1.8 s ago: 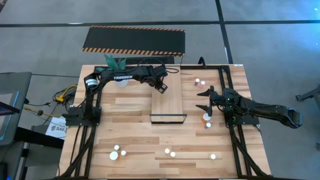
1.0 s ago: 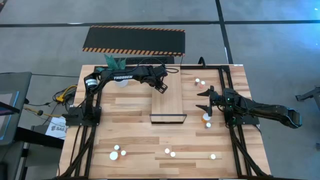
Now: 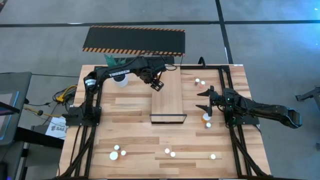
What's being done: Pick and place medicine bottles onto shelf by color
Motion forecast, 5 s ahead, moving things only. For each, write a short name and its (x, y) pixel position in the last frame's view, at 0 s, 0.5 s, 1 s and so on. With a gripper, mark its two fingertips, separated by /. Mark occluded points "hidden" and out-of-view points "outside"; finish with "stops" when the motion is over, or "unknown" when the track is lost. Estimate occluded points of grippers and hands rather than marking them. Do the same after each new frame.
robot's left gripper: (149, 81)/(154, 85) (132, 80)/(136, 82) (119, 108)/(122, 109) (116, 132)/(120, 132) (113, 143)/(121, 143) (115, 146)/(123, 145) (115, 147)/(123, 146) (117, 147)/(121, 146) (119, 143)/(123, 142) (126, 123)/(129, 123) (132, 104)/(135, 104)

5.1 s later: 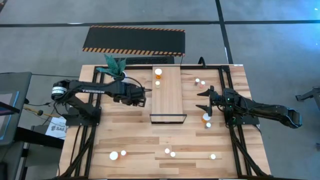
robot's left gripper: (133, 101)/(136, 102) (139, 97)/(142, 97) (141, 94)/(144, 94) (147, 94)/(150, 95) (154, 93)/(156, 94) (157, 93)/(159, 95) (157, 94)/(159, 95) (156, 93)/(159, 94) (157, 94)/(159, 95) stops

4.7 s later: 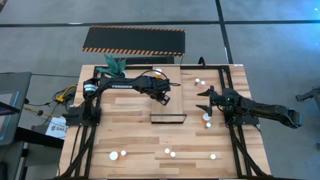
robot's left gripper: (158, 95)/(160, 97) (157, 94)/(160, 96) (156, 91)/(160, 93) (158, 90)/(161, 92) (157, 87)/(161, 89) (150, 94)/(154, 96) (152, 95)/(156, 97) (155, 93)/(158, 95) (151, 95)/(155, 97) (135, 102)/(137, 103) (125, 121)/(125, 121)

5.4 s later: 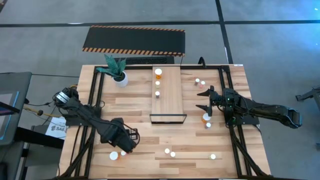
robot's left gripper: (122, 136)/(126, 135) (120, 142)/(127, 143) (121, 145)/(129, 149) (121, 150)/(130, 155) (122, 150)/(130, 156) (122, 151)/(129, 156) (125, 151)/(127, 153) (125, 151)/(127, 153) (127, 149)/(129, 151) (130, 138)/(132, 140) (128, 120)/(130, 122)

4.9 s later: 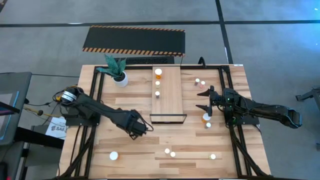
robot's left gripper: (128, 124)/(130, 126) (131, 107)/(133, 109) (140, 99)/(142, 101) (144, 96)/(147, 97) (147, 95)/(149, 96) (148, 96)/(151, 96) (150, 100)/(152, 100) (153, 104)/(156, 104) stops

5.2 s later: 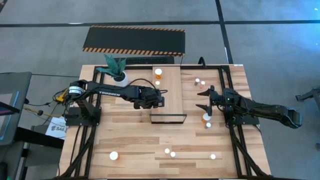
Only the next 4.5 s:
robot's left gripper: (154, 105)/(157, 105) (154, 105)/(157, 105) (153, 105)/(158, 105) (155, 105)/(160, 104) (149, 100)/(154, 100) (131, 97)/(135, 98) (126, 112)/(128, 112) (120, 138)/(125, 136) (110, 153)/(120, 149) (110, 158)/(122, 153)

